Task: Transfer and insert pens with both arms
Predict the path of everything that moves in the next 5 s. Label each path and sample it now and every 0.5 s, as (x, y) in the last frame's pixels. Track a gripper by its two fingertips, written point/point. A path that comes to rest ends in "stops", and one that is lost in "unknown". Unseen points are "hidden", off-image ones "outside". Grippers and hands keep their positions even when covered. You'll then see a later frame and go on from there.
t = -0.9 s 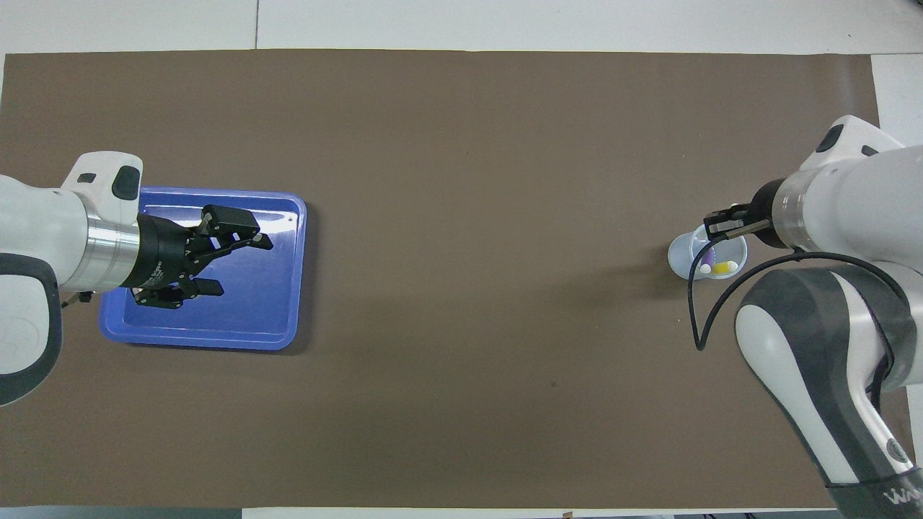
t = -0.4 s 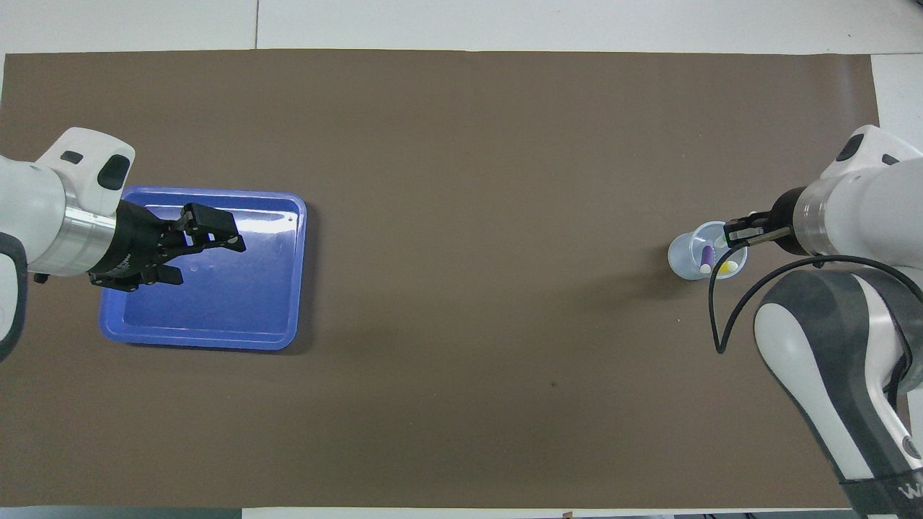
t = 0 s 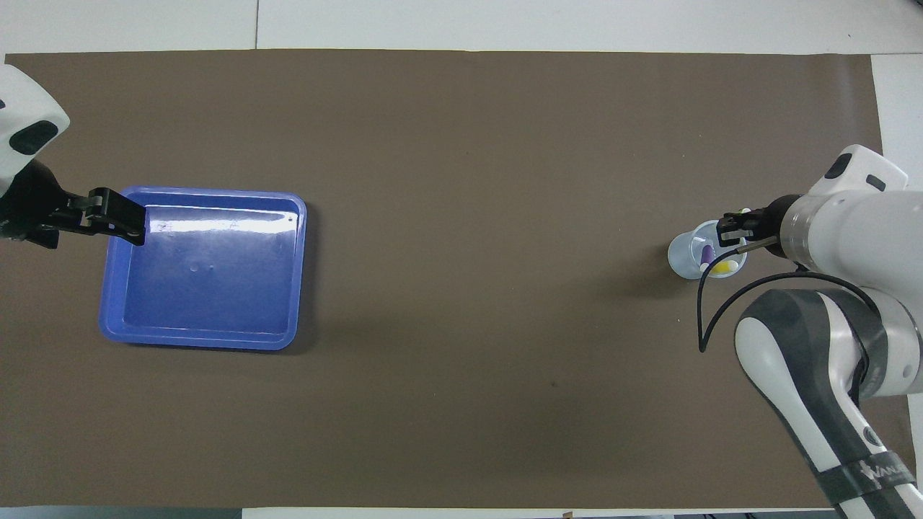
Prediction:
green pen: (723, 231) (720, 232) (718, 235) (717, 241) (721, 246) stops
robot's left gripper: (140, 238)/(58, 241) (140, 263)/(57, 265) (121, 235)/(37, 242) (117, 251)/(33, 259) stops
robot's right gripper: (737, 220)/(726, 223) (733, 225)/(722, 228) (730, 232)/(720, 233) (725, 235)/(715, 237) (726, 235)/(714, 237) (753, 231)/(700, 240) (771, 218)/(713, 227) (829, 216)/(761, 224) (858, 213)/(784, 219) (871, 215)/(794, 222) (861, 228)/(781, 229)

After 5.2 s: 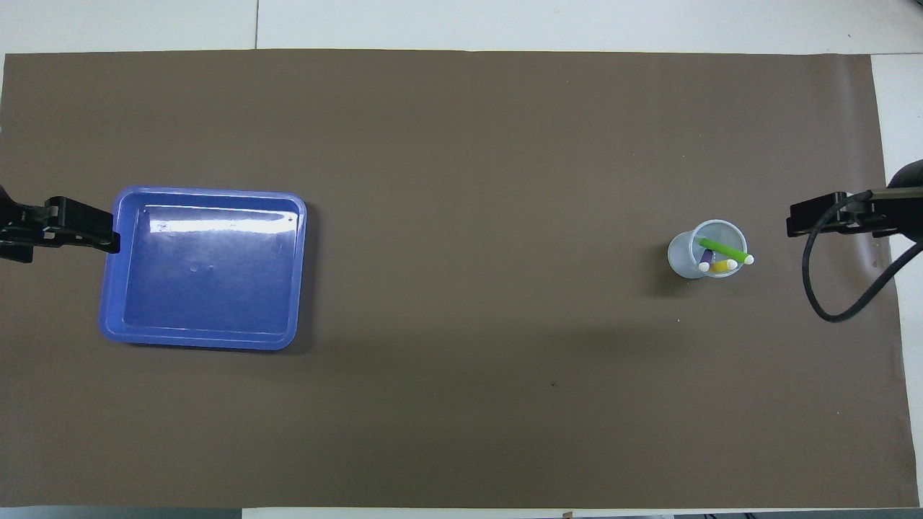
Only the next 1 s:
robot's right gripper: (871, 230)/(792, 230) (904, 230)/(821, 228) (922, 238)/(836, 235)

